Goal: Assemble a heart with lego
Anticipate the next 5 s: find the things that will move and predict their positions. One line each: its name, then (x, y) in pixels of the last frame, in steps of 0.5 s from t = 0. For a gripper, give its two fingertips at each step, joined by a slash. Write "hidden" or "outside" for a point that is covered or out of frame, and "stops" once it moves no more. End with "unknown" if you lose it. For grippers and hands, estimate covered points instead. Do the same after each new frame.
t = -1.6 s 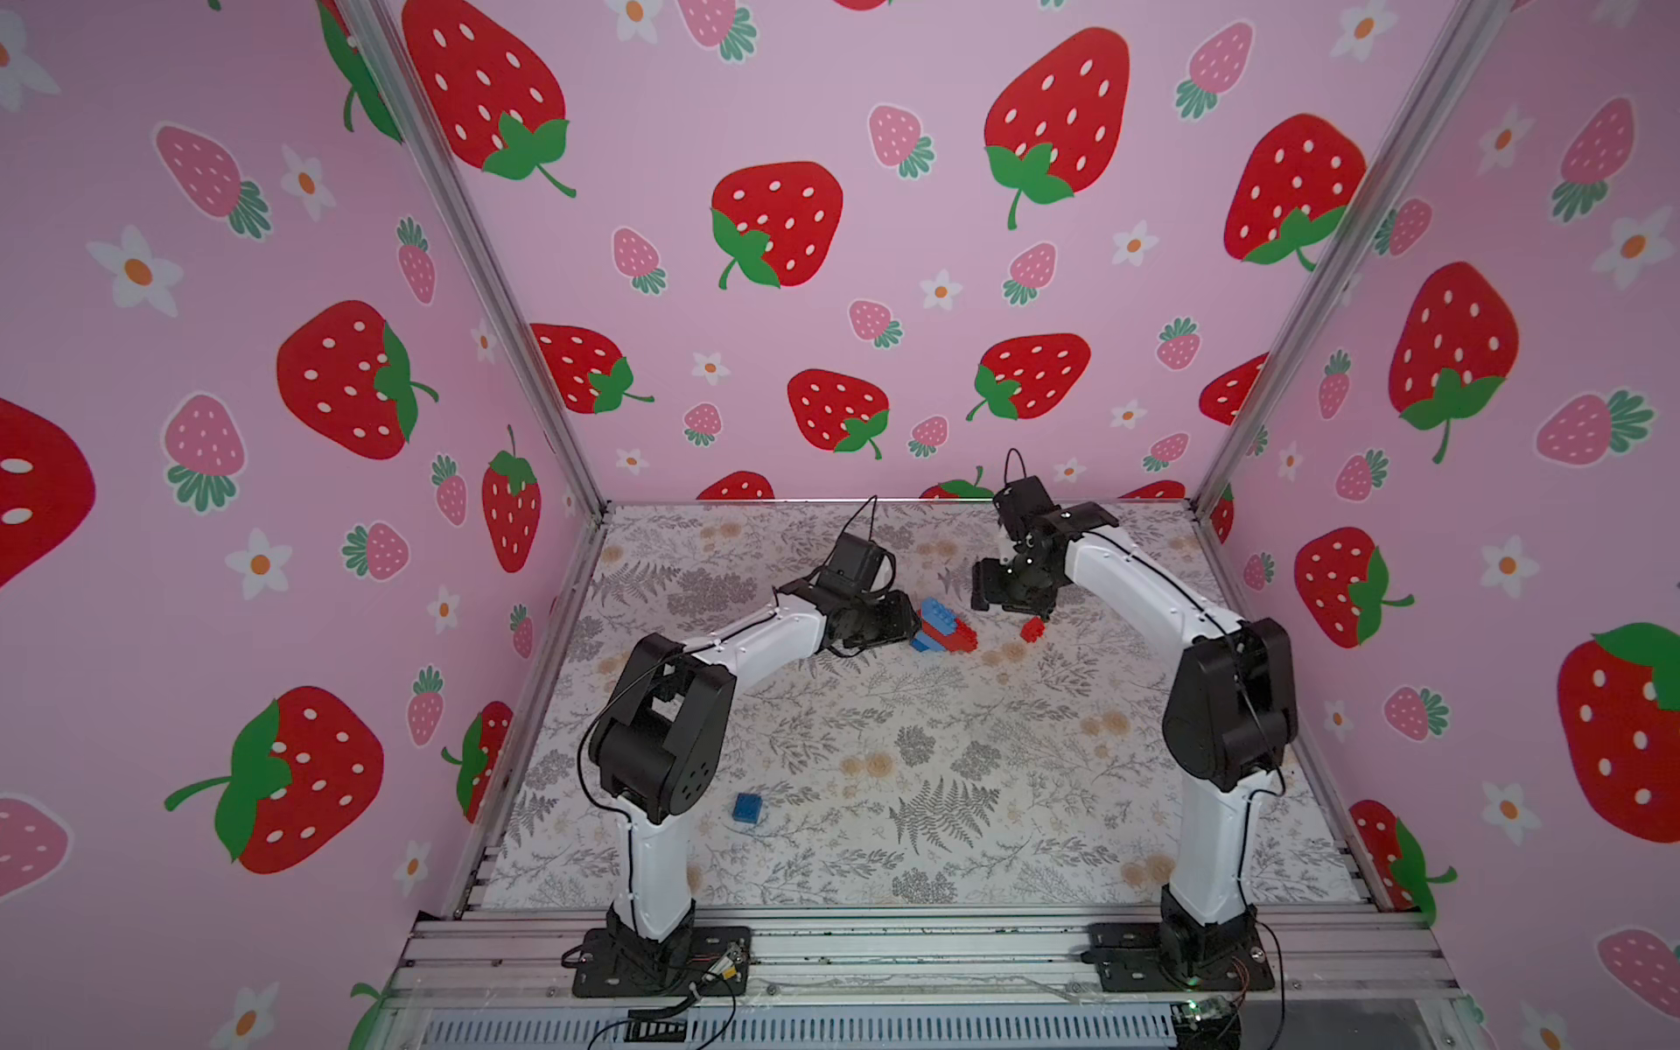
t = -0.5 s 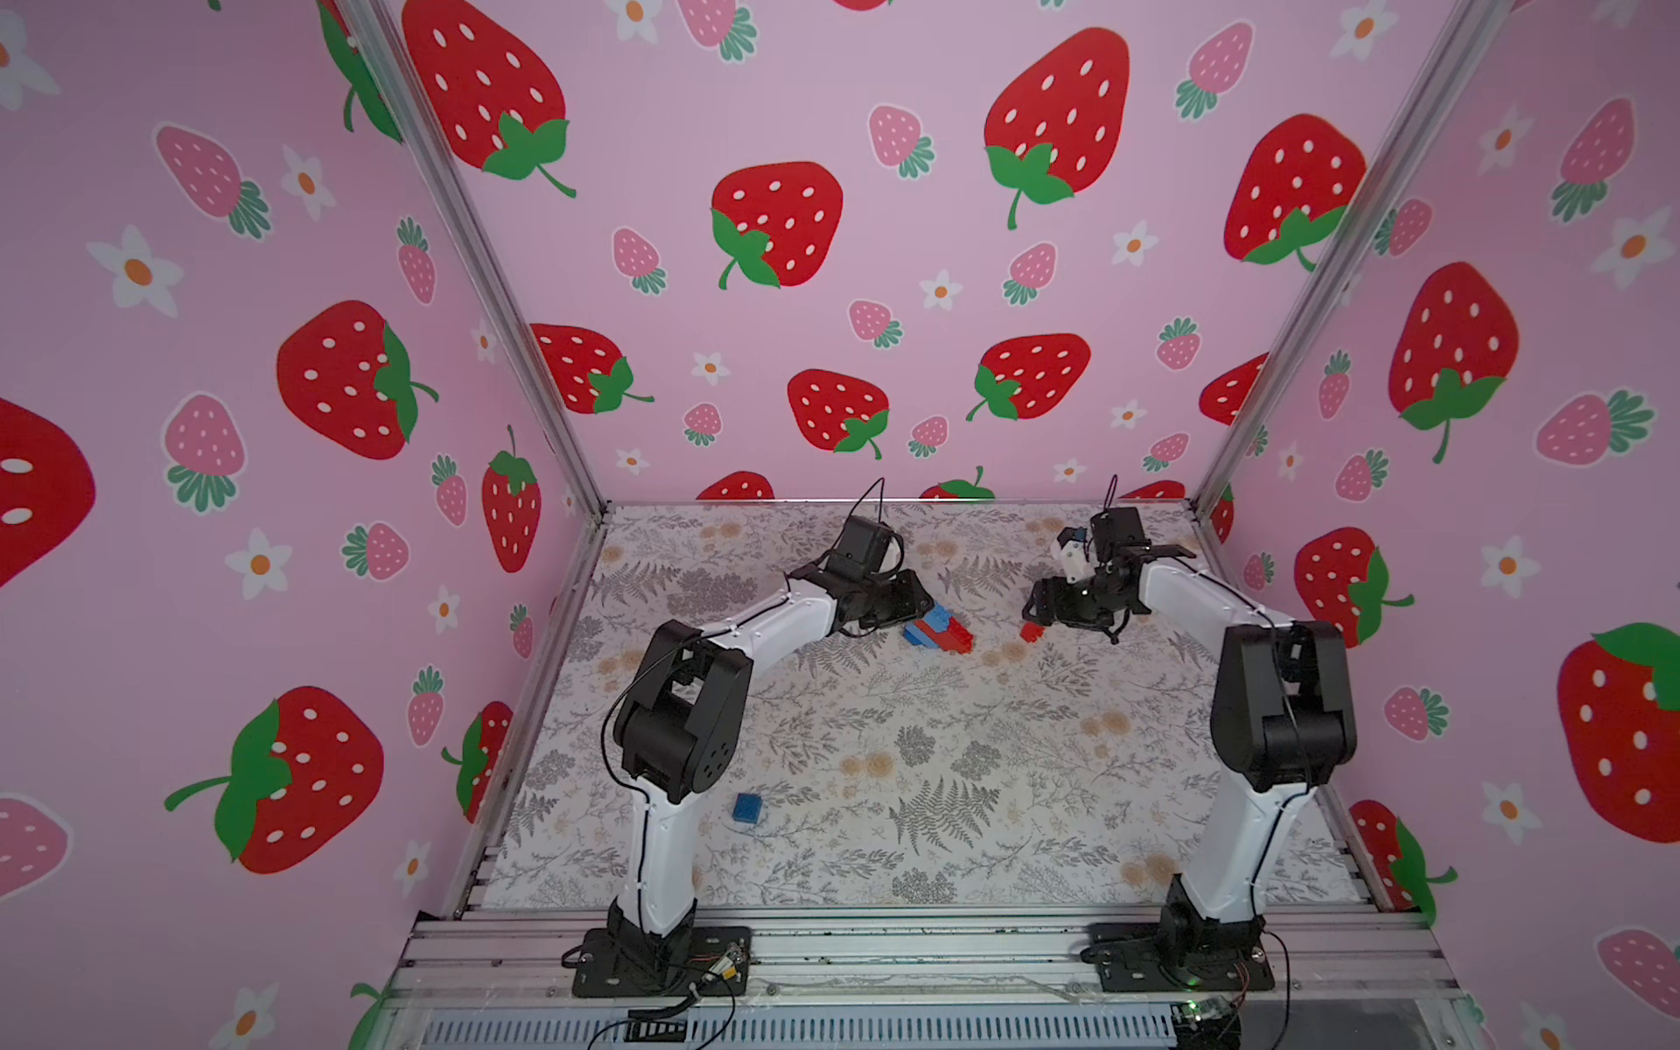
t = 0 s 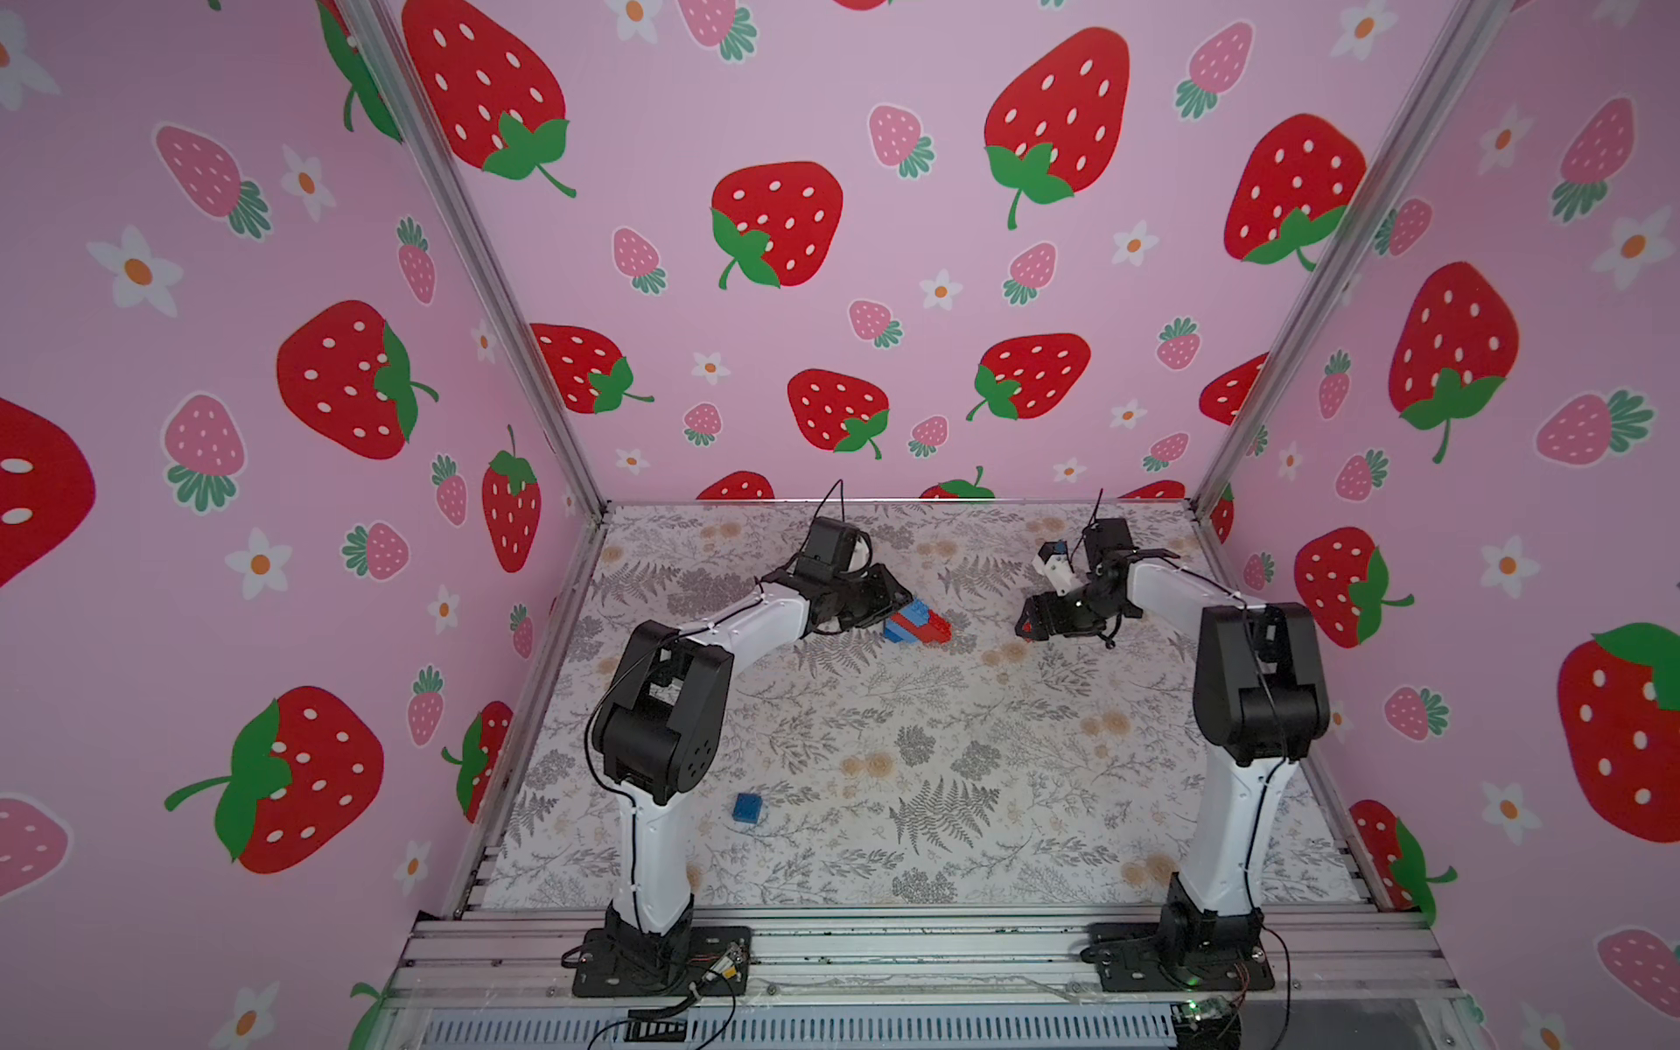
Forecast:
red and blue lego assembly: (916, 622) (915, 629) (914, 636) (913, 638) (910, 640) (909, 644) (927, 646) stops
small red lego brick: (1026, 630) (1027, 631) (1029, 632) (1038, 647) (1046, 695) (1052, 734) (1050, 730) (1044, 730) (1038, 721) (1025, 715) (1010, 710)
robot's left gripper: (899, 605)/(913, 598) (899, 615)/(911, 606) (892, 624)/(911, 612) (884, 621)/(916, 608) (900, 619)/(917, 612) (881, 621)/(893, 614) (899, 624)/(908, 615) (907, 637)/(915, 628) (899, 640)/(907, 631) (881, 655)/(893, 642) (876, 659)/(890, 644)
robot's right gripper: (1016, 631)/(1050, 629) (1017, 626)/(1042, 622) (1017, 628)/(1038, 624) (1026, 635)/(1045, 634) (1031, 716)/(1053, 715) (1013, 722)/(1054, 722) (1031, 704)/(1083, 711) (1063, 747)/(1112, 755) (1055, 737)/(1104, 743) (1037, 712)/(1084, 717) (1013, 694)/(1060, 697)

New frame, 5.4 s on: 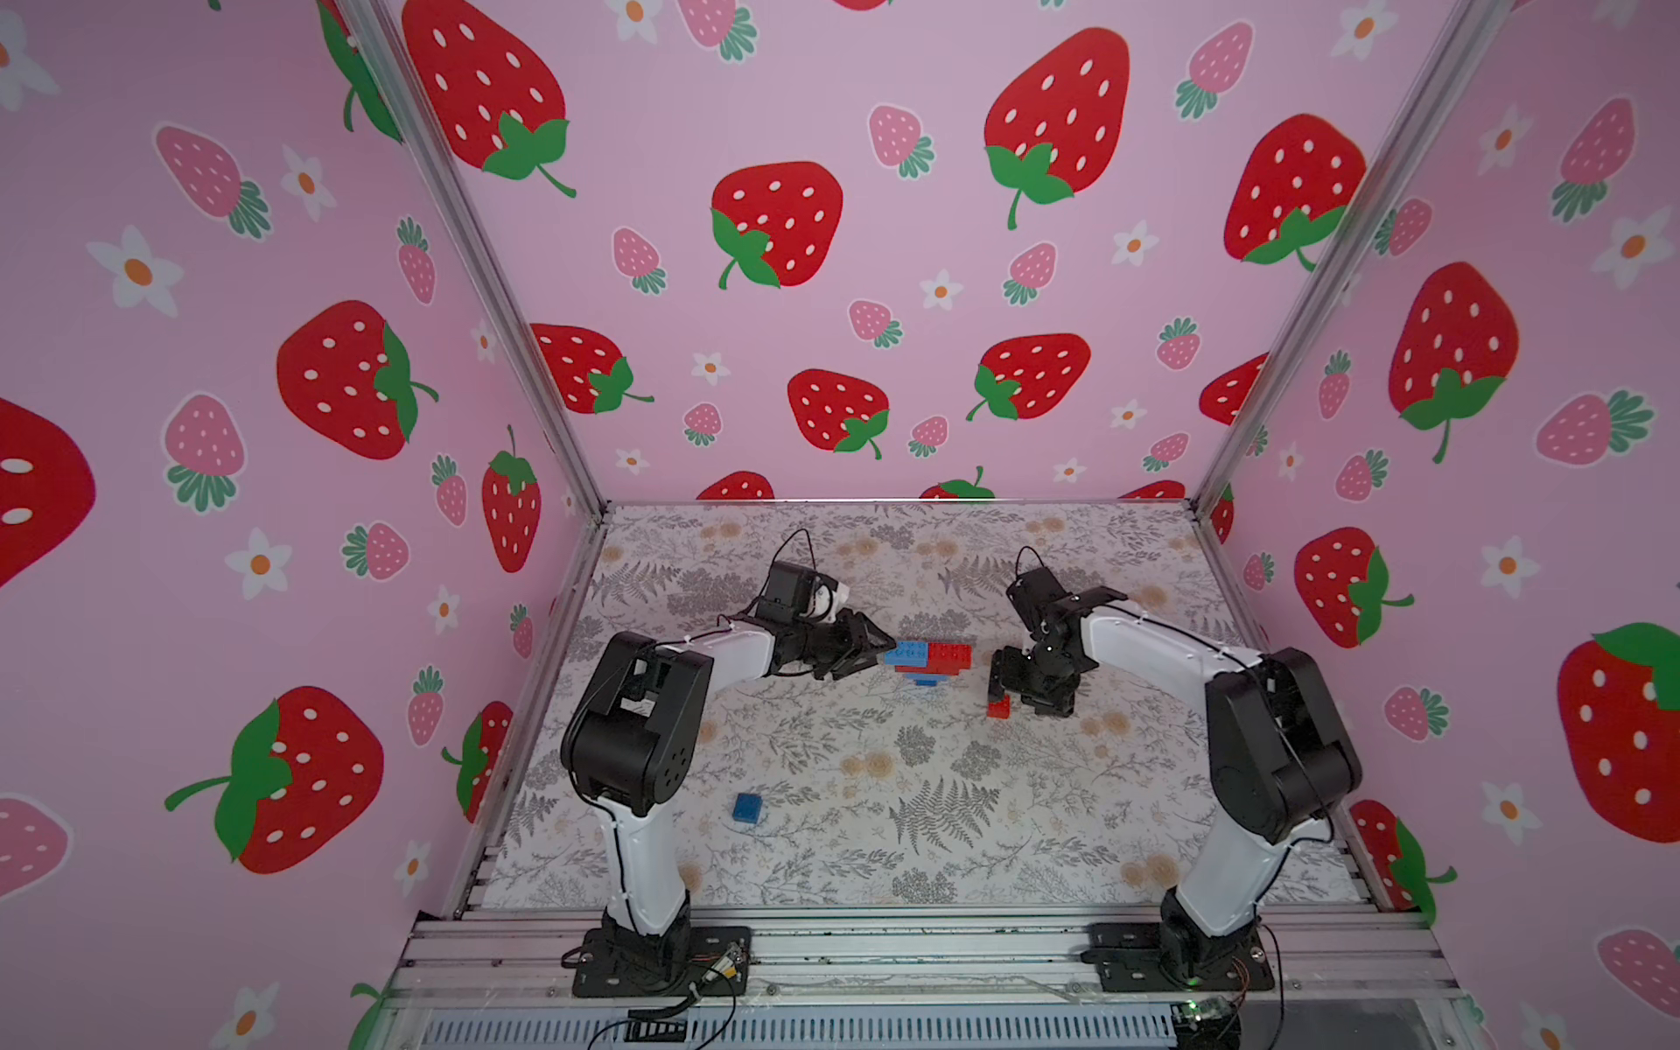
small red lego brick: (998, 706) (998, 706) (998, 706) (1000, 676) (961, 643) stops
robot's right gripper: (989, 699)/(1033, 713) (982, 700)/(1014, 710) (987, 704)/(1008, 709) (983, 652)/(1005, 656) (946, 645)/(967, 646) stops

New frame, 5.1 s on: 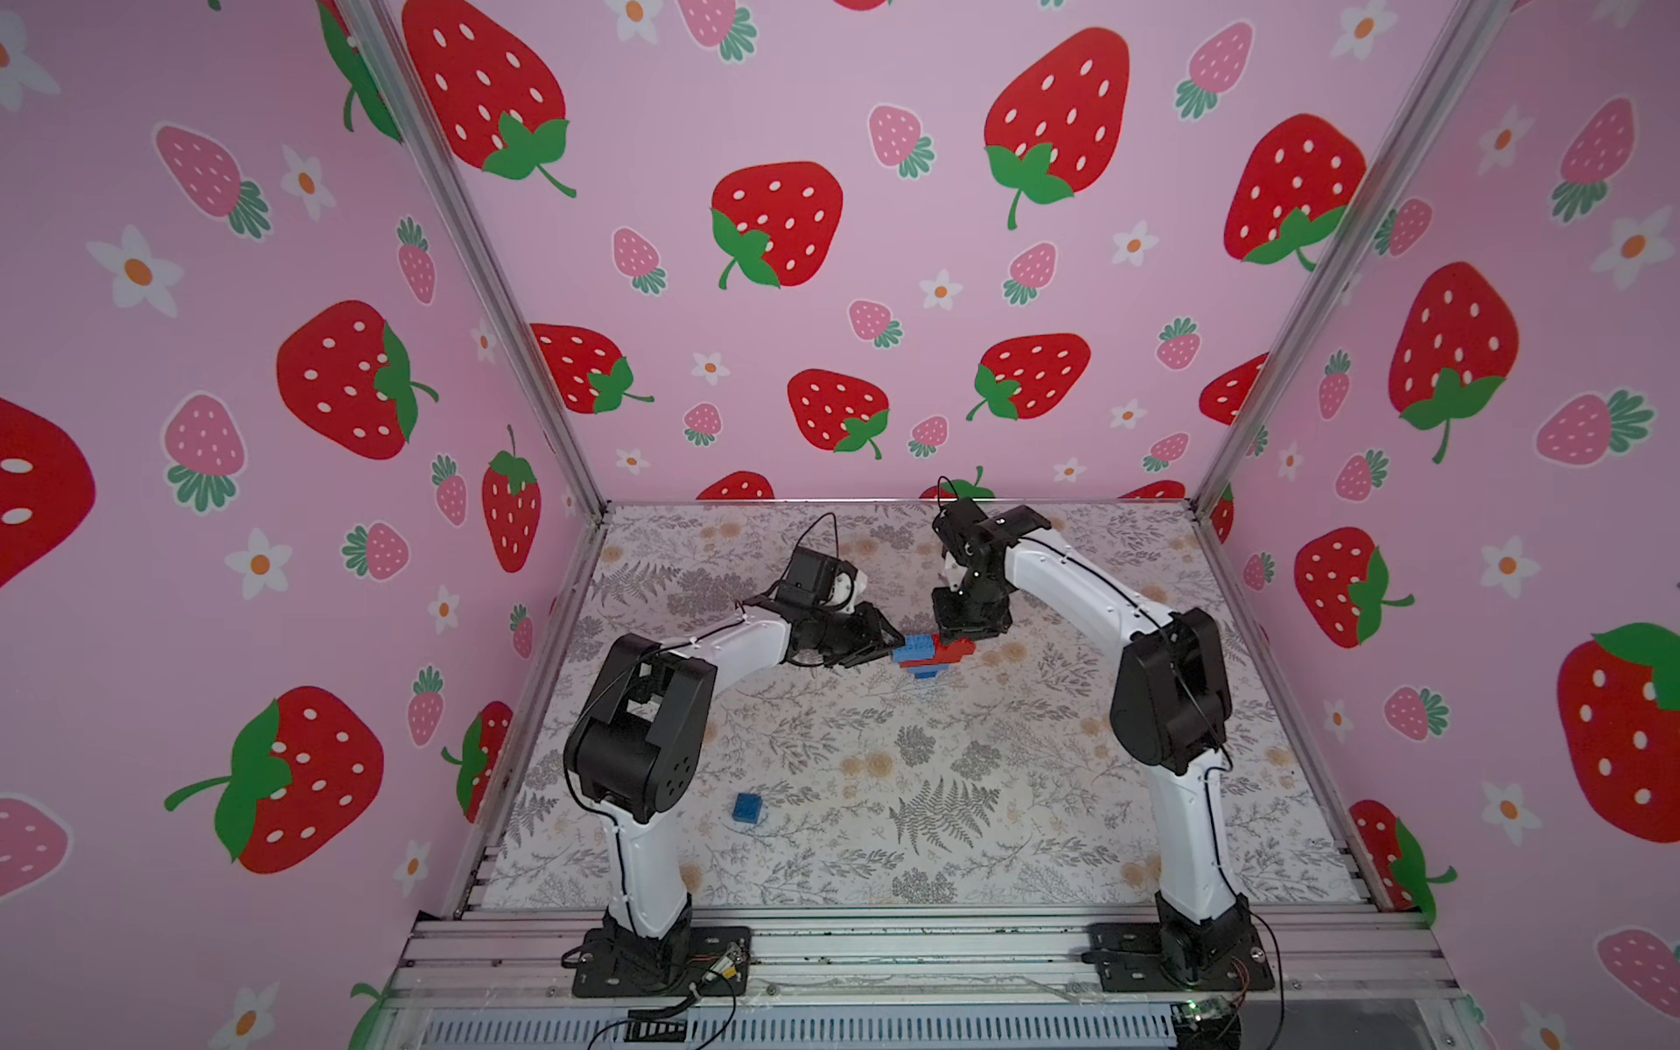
robot's left gripper: (887, 650)/(903, 642) (887, 650)/(902, 643) (883, 656)/(898, 649) (883, 658)/(899, 651) (885, 657)/(900, 650) (886, 655)/(901, 648) (886, 654)/(901, 647) (885, 655)/(902, 647) (886, 645)/(905, 636) (877, 641)/(899, 632) (790, 709)/(827, 700)
robot's right gripper: (939, 644)/(962, 642) (937, 645)/(968, 643) (941, 623)/(981, 624) (950, 635)/(992, 636) (953, 638)/(996, 639) (956, 637)/(999, 640) (958, 644)/(1001, 647) (954, 637)/(997, 640) (951, 634)/(995, 638) (954, 637)/(997, 641) (951, 622)/(1000, 625)

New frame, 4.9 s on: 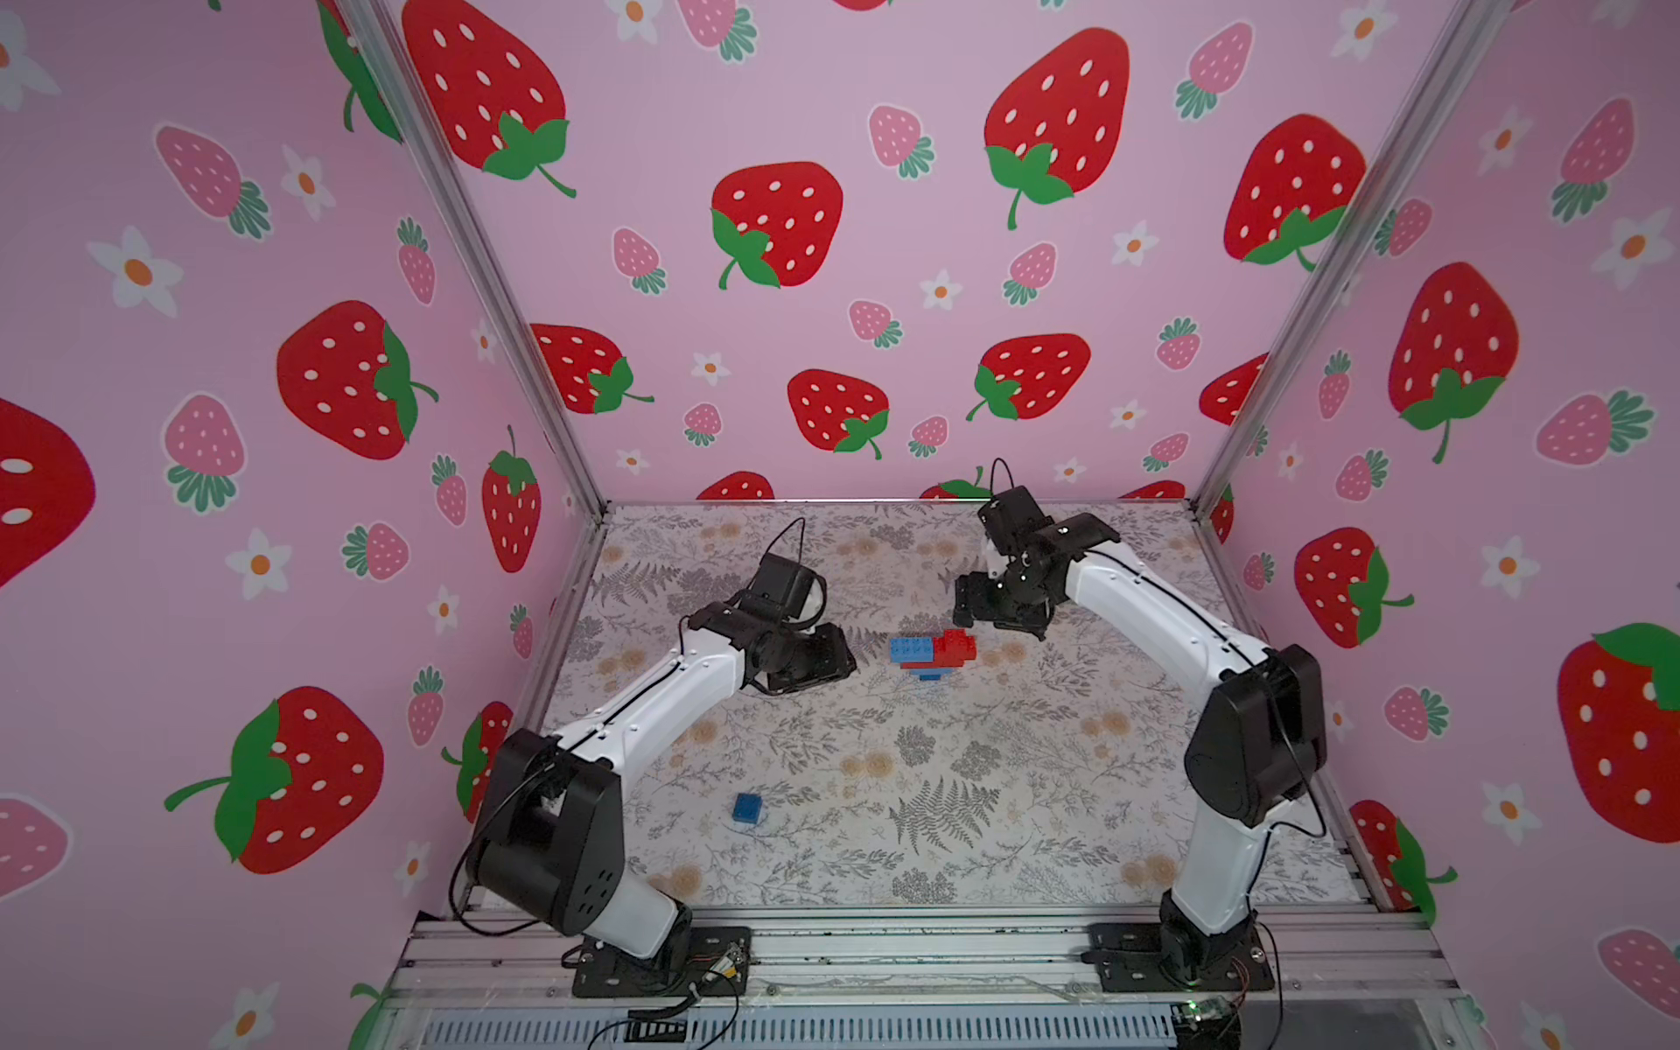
small blue lego brick: (745, 808) hidden hidden hidden hidden hidden hidden hidden hidden (906, 646) (906, 647)
robot's left gripper: (825, 673)/(855, 665) (716, 805)/(764, 794) (726, 809)/(770, 800) (746, 811)/(777, 804) (745, 810)/(776, 803) (748, 806)/(772, 801) (782, 754)/(805, 750) (894, 668)/(917, 668) (900, 644)/(923, 645) stops
robot's right gripper: (954, 620)/(1001, 625) (938, 687)/(990, 683) (939, 695)/(995, 689) (942, 694)/(999, 687) (949, 694)/(1007, 688) (956, 693)/(1014, 690) (983, 658)/(1040, 668) (967, 632)/(1019, 649) (963, 630)/(1016, 644) stops

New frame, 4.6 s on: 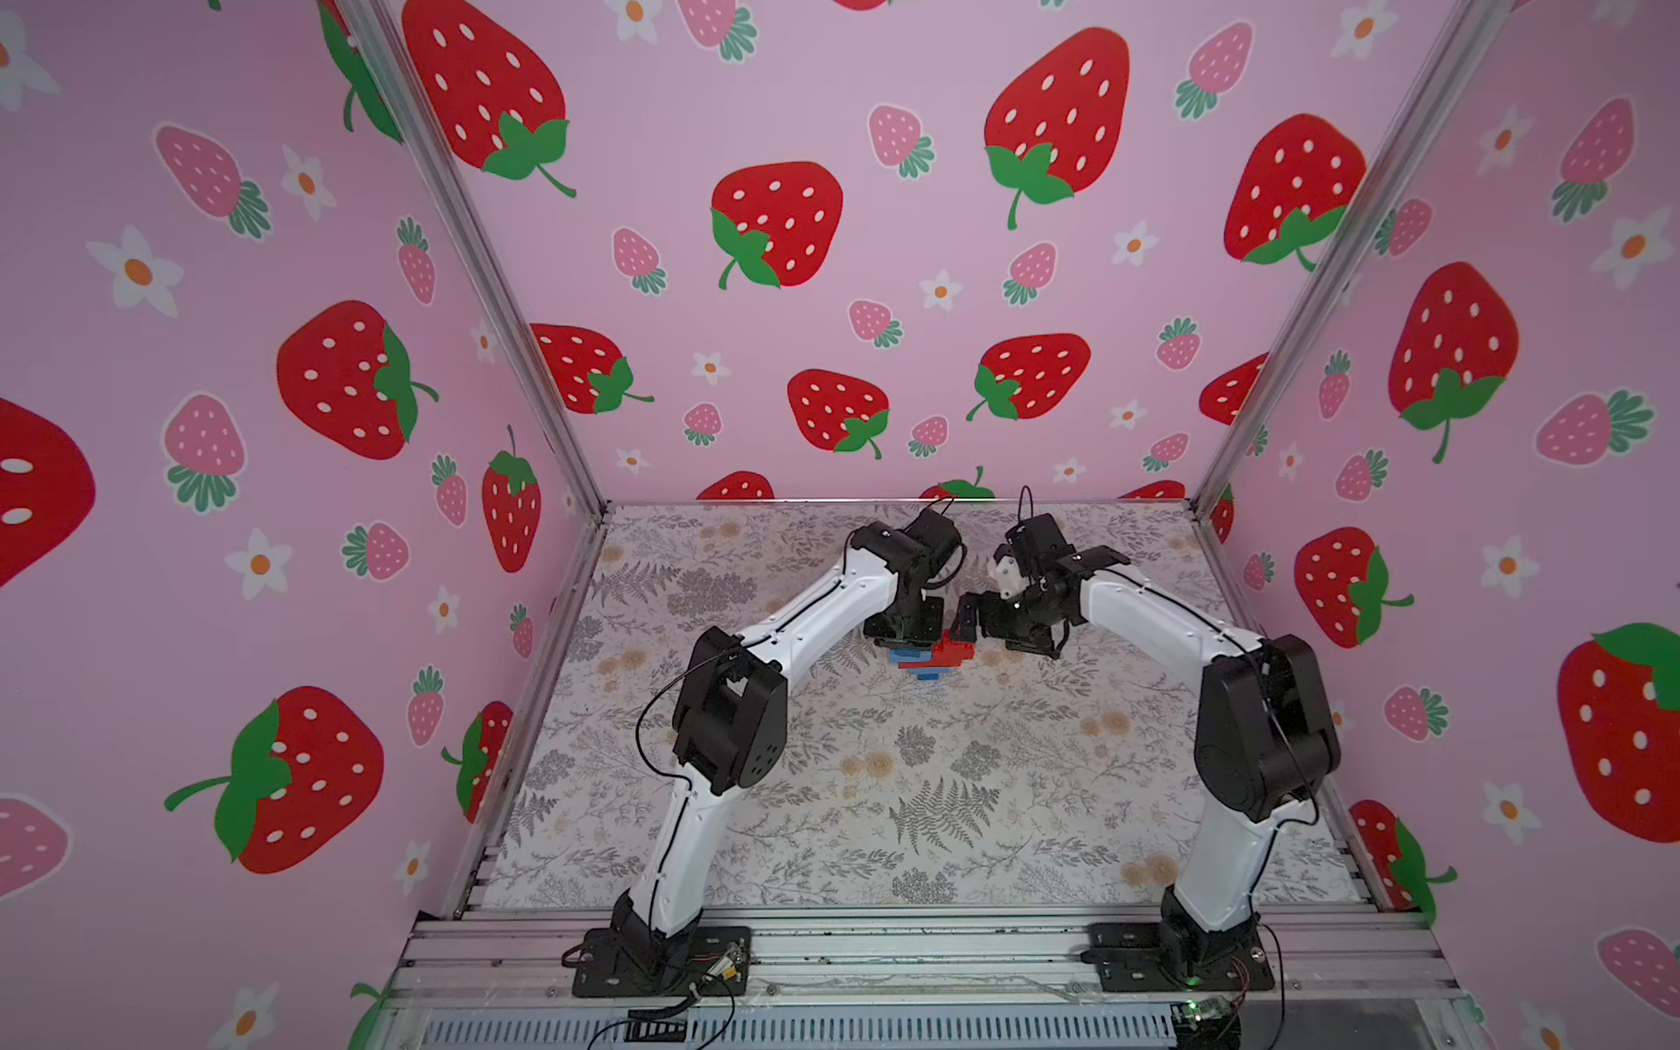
small blue lego brick: (906, 646) (906, 647) (906, 648) (906, 648) (911, 654) (913, 651) (917, 654) (921, 643) hidden (916, 737) (916, 735)
robot's left gripper: (901, 646)/(923, 648) (900, 637)/(921, 639) (900, 647)/(921, 647) (902, 647)/(923, 645) (908, 652)/(929, 652) (914, 647)/(935, 653) (914, 652)/(934, 662) (910, 636)/(928, 647) (893, 673)/(914, 679) (901, 726)/(939, 729) (919, 628)/(959, 630)
robot's right gripper: (952, 635)/(1005, 646) (951, 634)/(1005, 644) (951, 634)/(1005, 644) (951, 633)/(1006, 644) (952, 629)/(1008, 641) (952, 629)/(1007, 641) (954, 632)/(1010, 643) (954, 633)/(1009, 644) (974, 632)/(1030, 640) (980, 663)/(1036, 669) (984, 672)/(1041, 678)

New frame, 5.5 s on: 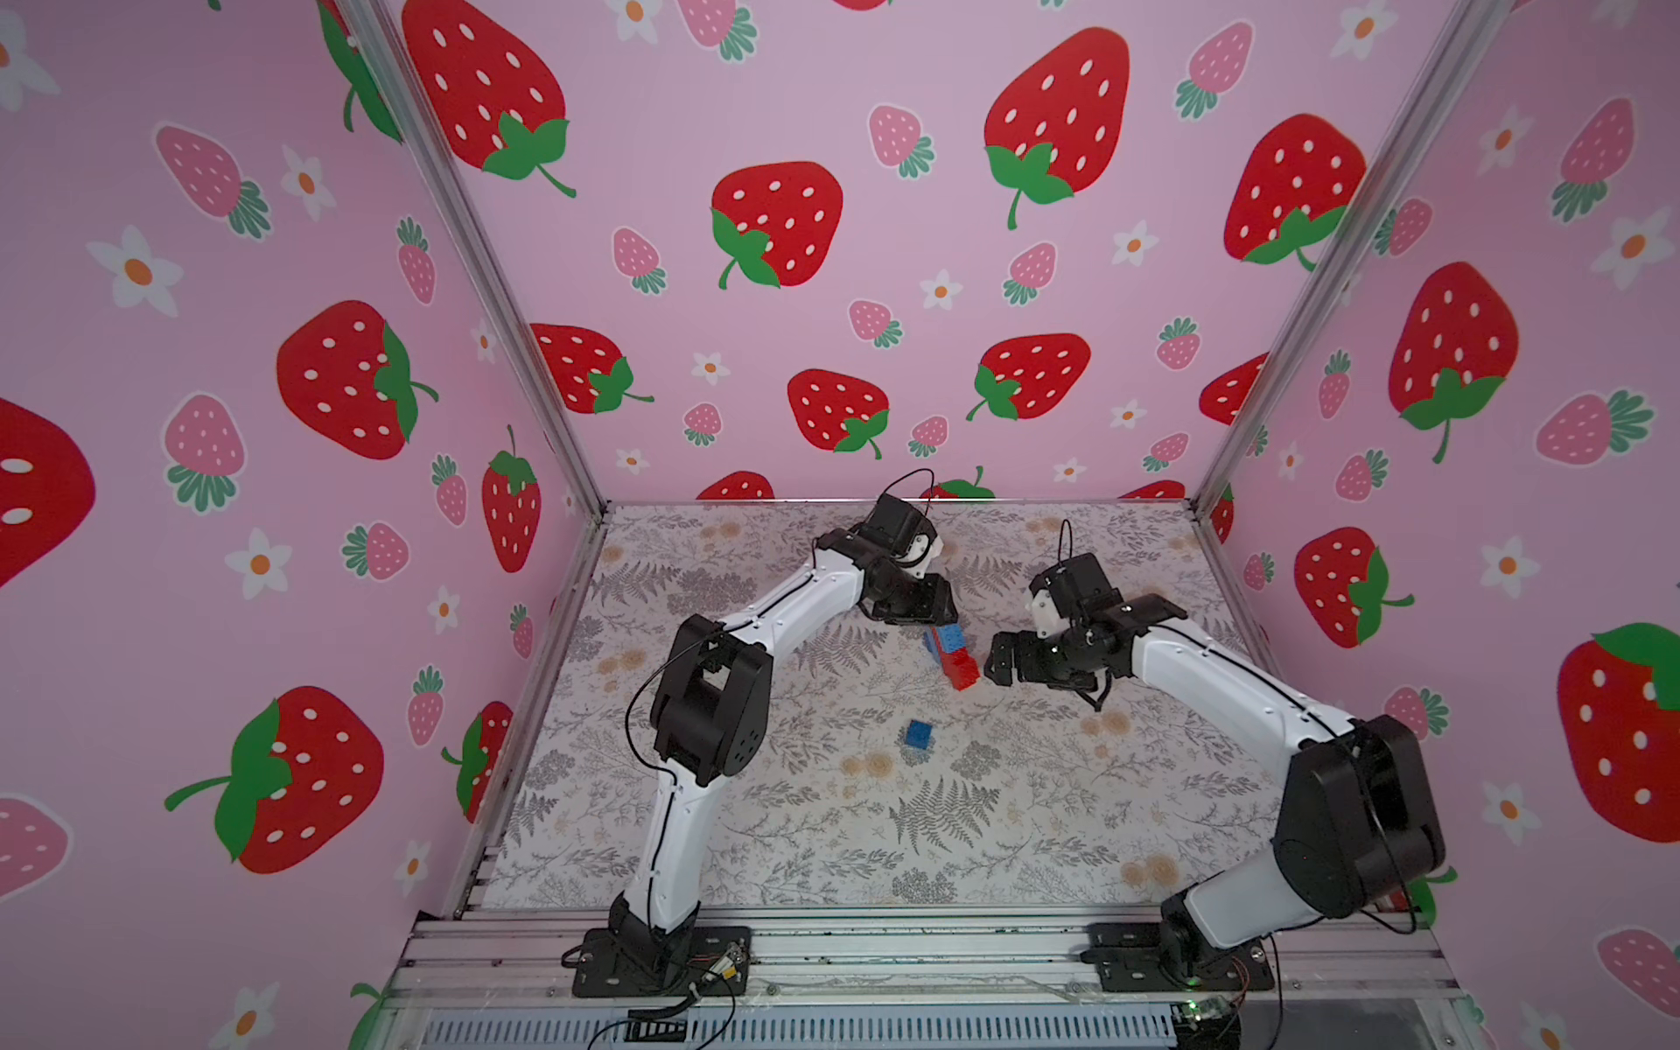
red and blue lego assembly: (953, 651) (950, 651) (950, 653) (939, 658) (921, 665) (918, 666) (910, 664) stops
small red lego brick: (963, 669) (963, 669) (965, 669) (957, 671) (943, 675) (945, 675) hidden hidden hidden (924, 666) (924, 664)
small blue lego brick: (916, 735) (916, 735) (916, 735) (916, 735) (916, 735) (916, 735) (916, 735) hidden hidden (897, 638) (892, 640)
robot's left gripper: (931, 618)/(959, 619) (940, 603)/(966, 605) (943, 612)/(964, 614) (928, 615)/(940, 613) (904, 632)/(914, 626) (898, 638)/(907, 634) (879, 637)/(887, 633) stops
robot's right gripper: (984, 672)/(1042, 678) (988, 676)/(1047, 682) (989, 677)/(1048, 683) (988, 683)/(1047, 688) (957, 699)/(1016, 699) (902, 742)/(964, 746) (901, 730)/(937, 735) (912, 729)/(933, 732) (914, 646)/(932, 655) (891, 631)/(906, 642) (883, 628)/(898, 640)

